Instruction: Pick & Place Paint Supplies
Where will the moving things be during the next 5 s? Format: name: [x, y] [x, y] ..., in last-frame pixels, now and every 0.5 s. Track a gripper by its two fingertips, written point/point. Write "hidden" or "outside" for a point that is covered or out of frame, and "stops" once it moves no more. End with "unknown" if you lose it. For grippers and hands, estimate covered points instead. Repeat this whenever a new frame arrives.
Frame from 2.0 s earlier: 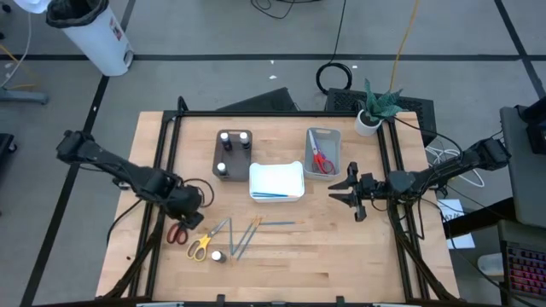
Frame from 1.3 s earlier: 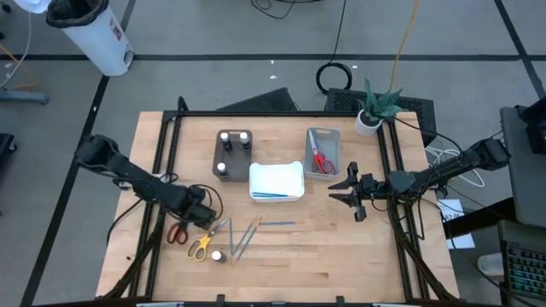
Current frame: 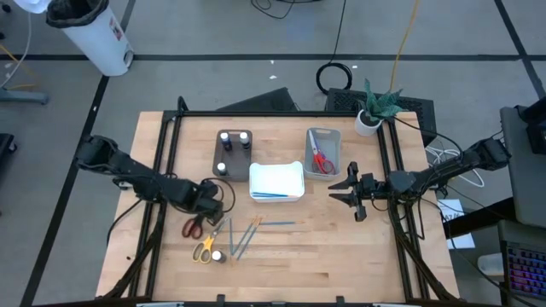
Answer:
dark red-handled scissors: [199, 216] [203, 213] [201, 213] [201, 213] [201, 213] [201, 213] [202, 213] [209, 208] [236, 199] [271, 211] [278, 210]
robot's left gripper: [208, 205]/[208, 206] [204, 211]/[206, 212] [182, 229]/[192, 235] [179, 222]/[187, 225] [183, 225]/[190, 227] [189, 227]/[195, 230] [192, 227]/[193, 227] [189, 210]/[190, 211] [224, 201]/[225, 201] [263, 212]/[263, 213] [271, 204]/[270, 204]

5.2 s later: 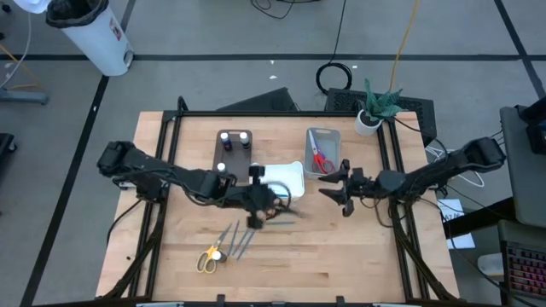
dark red-handled scissors: [281, 210] [289, 187] [297, 165] [304, 156] [308, 161] [313, 164] [316, 162] [319, 160] stops
robot's left gripper: [277, 192]/[276, 194] [290, 150]/[290, 150] [292, 145]/[292, 146] [291, 152]/[292, 152] [293, 158]/[293, 159] [287, 169]/[290, 178] [269, 160]/[271, 176] [251, 144]/[254, 161] [245, 144]/[249, 159] [244, 153]/[247, 168] [244, 157]/[246, 173]
robot's right gripper: [319, 189]/[319, 179] [307, 180]/[310, 168] [301, 159]/[308, 149] [298, 160]/[302, 151] [298, 157]/[300, 154] [298, 162]/[299, 161] [311, 147]/[312, 146] [312, 149]/[312, 148] [311, 160]/[311, 158] [314, 161]/[315, 158] [308, 145]/[310, 139]

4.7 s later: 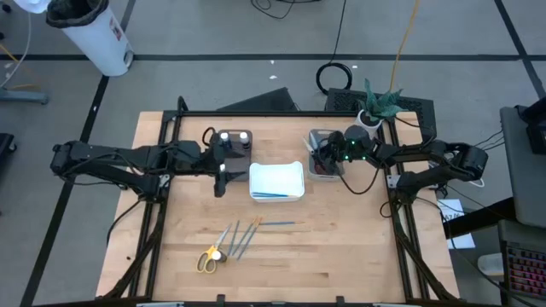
robot's left gripper: [244, 155]/[247, 172] [243, 156]/[245, 173] [234, 154]/[237, 170] [216, 144]/[220, 158] [215, 141]/[220, 153] stops
robot's right gripper: [311, 155]/[313, 151] [307, 145]/[310, 136] [302, 177]/[299, 165] [303, 183]/[300, 170] [332, 151]/[337, 146] [343, 157]/[343, 157] [338, 156]/[338, 156] [335, 155]/[335, 155] [326, 163]/[326, 163] [307, 208]/[308, 205] [301, 226]/[302, 217]

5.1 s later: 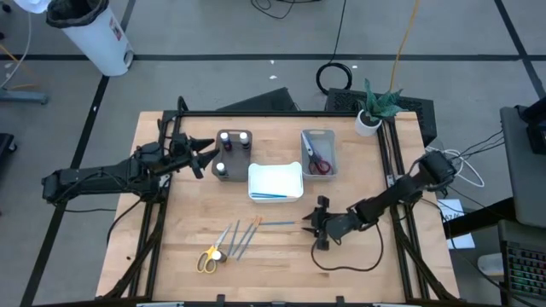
blue paintbrush: [281, 223] [281, 223] [281, 223] [280, 221] [273, 195] [273, 181] [274, 183] [274, 189] stops
robot's left gripper: [215, 140]/[219, 150] [215, 139]/[219, 150] [215, 140]/[220, 150] [215, 140]/[220, 151] [215, 140]/[220, 151] [215, 139]/[220, 150] [215, 139]/[219, 150] [215, 140]/[220, 151] [215, 140]/[220, 151] [215, 140]/[220, 151] [225, 163]/[221, 176]
robot's right gripper: [302, 228]/[302, 220] [302, 225]/[302, 222] [303, 223]/[303, 223] [301, 223]/[301, 223] [285, 199]/[285, 199] [290, 187]/[290, 187] [290, 185]/[290, 184] [288, 185]/[290, 177] [303, 172]/[306, 162] [305, 173]/[307, 164] [305, 178]/[307, 169]

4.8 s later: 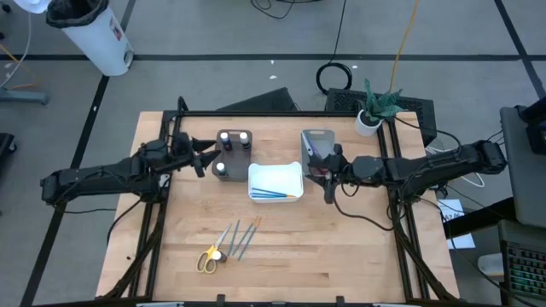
robot's left gripper: [217, 142]/[222, 151] [224, 203]/[213, 220] [225, 249]/[214, 266] [223, 251]/[214, 267] [221, 246]/[213, 262] [219, 248]/[211, 263] [218, 255]/[214, 262] [222, 248]/[219, 256] stops
robot's right gripper: [305, 175]/[307, 165] [305, 186]/[306, 176] stops

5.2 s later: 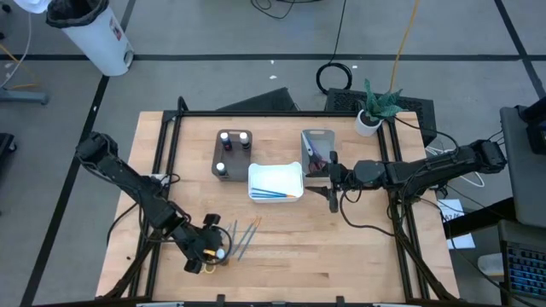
paint bottle with white cap: [222, 257] [222, 258] [223, 260] [223, 261] [226, 258] [245, 211] [240, 159] [238, 166] stops
robot's left gripper: [223, 246]/[219, 258] [224, 249]/[218, 263] [224, 252]/[218, 266] [225, 253]/[219, 267] [225, 256]/[221, 263] [242, 205]/[242, 214] [238, 154]/[242, 160] [234, 158]/[238, 162] [240, 164]/[244, 169] [241, 162]/[247, 172] [228, 173]/[233, 188]

